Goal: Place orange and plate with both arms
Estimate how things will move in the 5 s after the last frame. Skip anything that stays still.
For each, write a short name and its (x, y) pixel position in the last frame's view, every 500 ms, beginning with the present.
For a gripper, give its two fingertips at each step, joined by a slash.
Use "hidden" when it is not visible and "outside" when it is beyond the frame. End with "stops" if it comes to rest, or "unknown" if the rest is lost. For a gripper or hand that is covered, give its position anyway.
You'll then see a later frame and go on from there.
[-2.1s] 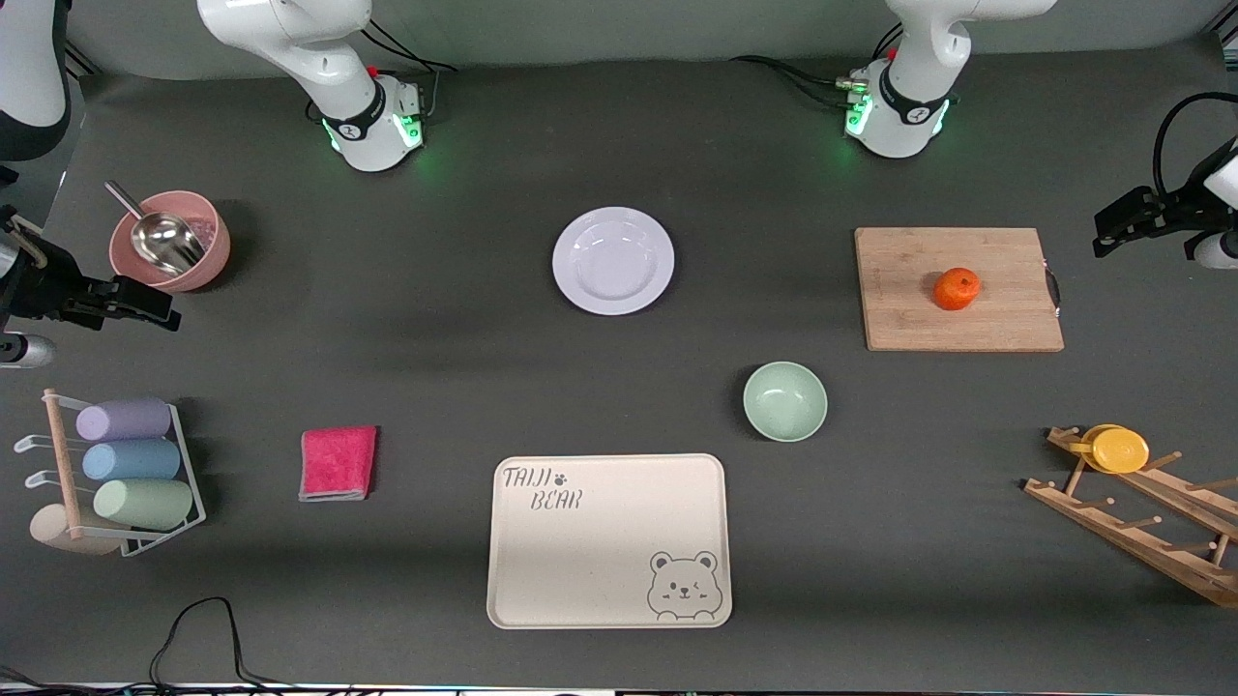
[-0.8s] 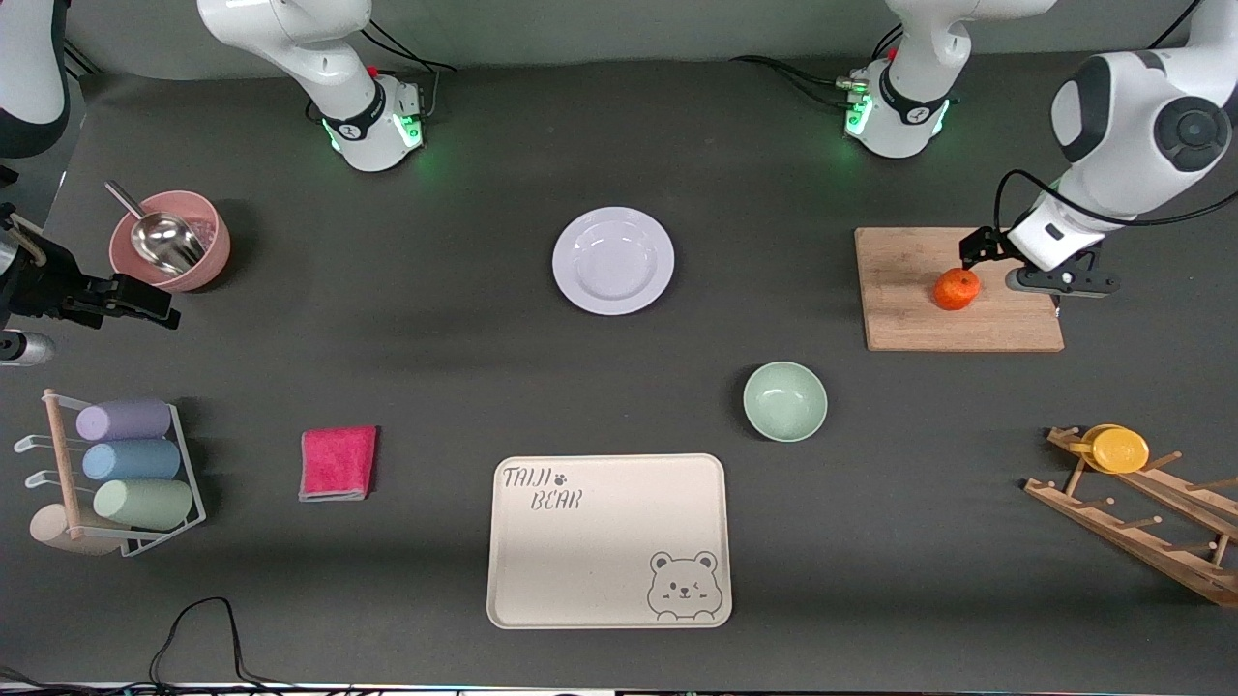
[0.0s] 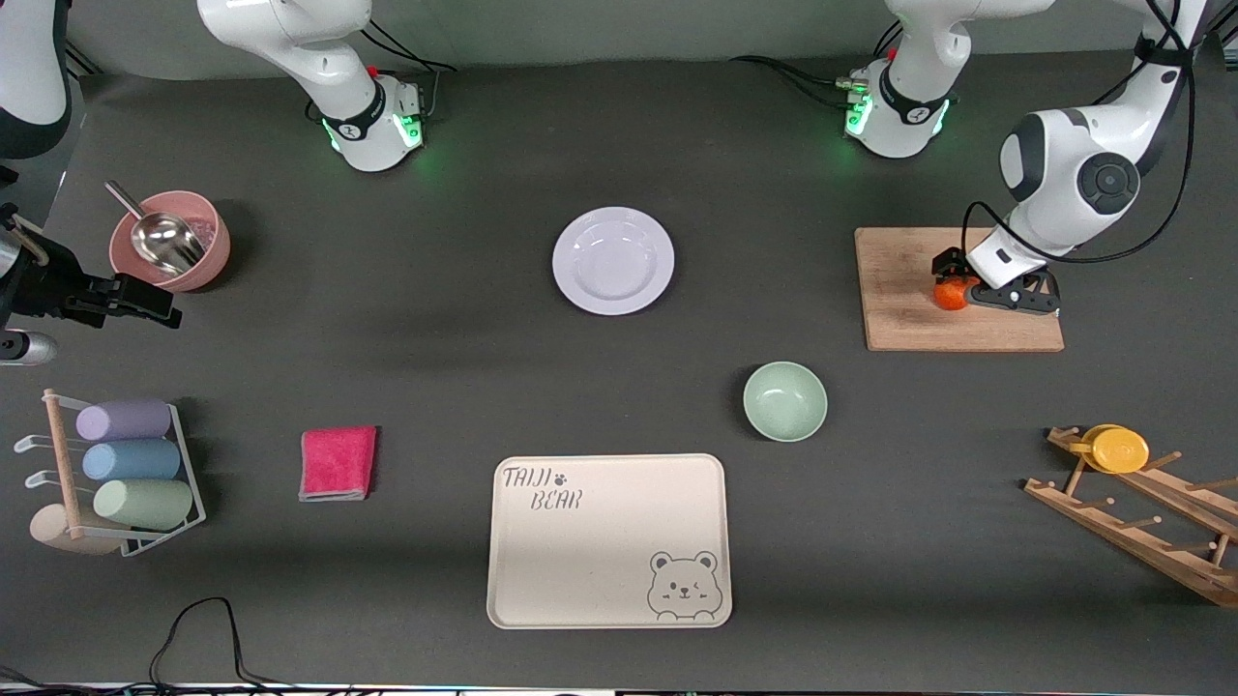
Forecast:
orange: (956, 288) (956, 291) (950, 294) (941, 298) (879, 284) (741, 248) (637, 232) hidden hidden (613, 261) (613, 261)
robot's left gripper: (940, 279)/(992, 287) (939, 284)/(989, 291) (938, 285)/(985, 292) (940, 292)/(977, 297) (869, 287)/(911, 287) (721, 242)/(762, 236) (610, 229)/(647, 226) (597, 245)/(631, 241) (586, 259)/(630, 253) (601, 293)/(652, 284) (712, 350)/(772, 334)
robot's right gripper: (106, 321)/(176, 321) (106, 320)/(176, 321) (106, 320)/(176, 321) (106, 320)/(176, 321) (106, 320)/(176, 321) (106, 319)/(176, 320) (180, 269)/(246, 270) (267, 246)/(329, 247) (345, 245)/(389, 241) (419, 253)/(443, 234) (464, 274)/(477, 252)

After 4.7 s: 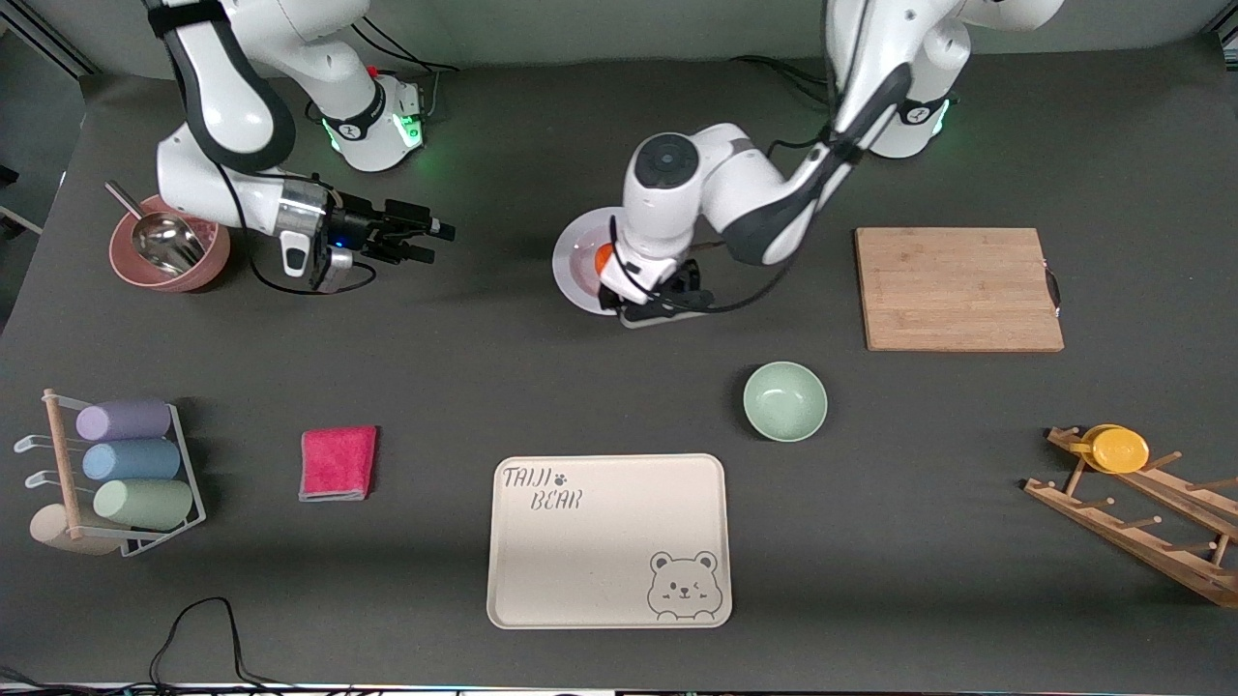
orange: (613, 261) (613, 261) (613, 261) (613, 261) (613, 261) (613, 261) (613, 261) (618, 257) (627, 259) (624, 283) (614, 321)
pale lavender plate: (613, 259) (613, 259) (613, 259) (613, 259) (613, 259) (613, 259) (613, 259) (617, 262) (624, 267) (619, 291) (607, 329)
robot's left gripper: (621, 314)/(674, 303) (780, 363)/(843, 344) (979, 370)/(1051, 356) (1099, 309)/(1179, 302) (1099, 286)/(1180, 282) (1094, 261)/(1174, 258) (1072, 261)/(1154, 259) (1073, 261)/(1155, 259) (1078, 260)/(1160, 257) (1079, 260)/(1160, 256) (1089, 260)/(1170, 255)
robot's right gripper: (436, 257)/(455, 236) (476, 278)/(488, 255) (513, 276)/(524, 255) (526, 272)/(530, 263) (533, 267)/(536, 259) (547, 268)/(550, 260) (562, 265)/(565, 257) (566, 263)/(566, 262) (571, 269)/(571, 268) (558, 261)/(558, 260) (540, 312)/(540, 312)

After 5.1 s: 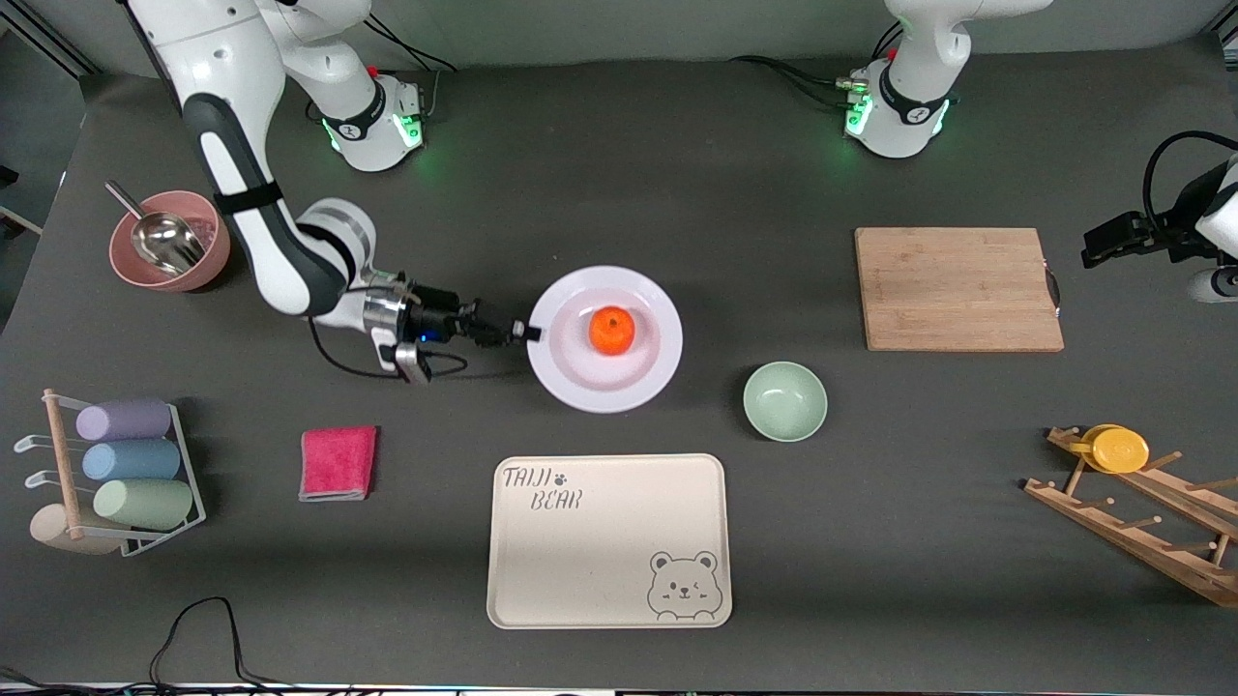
orange: (611, 331) (608, 427) (607, 503) (609, 523) stops
pale lavender plate: (604, 338) (600, 435) (599, 511) (602, 530) stops
robot's right gripper: (541, 334)/(541, 333) (534, 445)/(534, 445) (532, 508)/(532, 508) (538, 530)/(539, 530) (542, 529)/(542, 529) (544, 528)/(546, 527) (540, 530)/(544, 527) (504, 531)/(512, 530) (436, 508)/(452, 508) (283, 450)/(328, 438) (129, 376)/(196, 366)

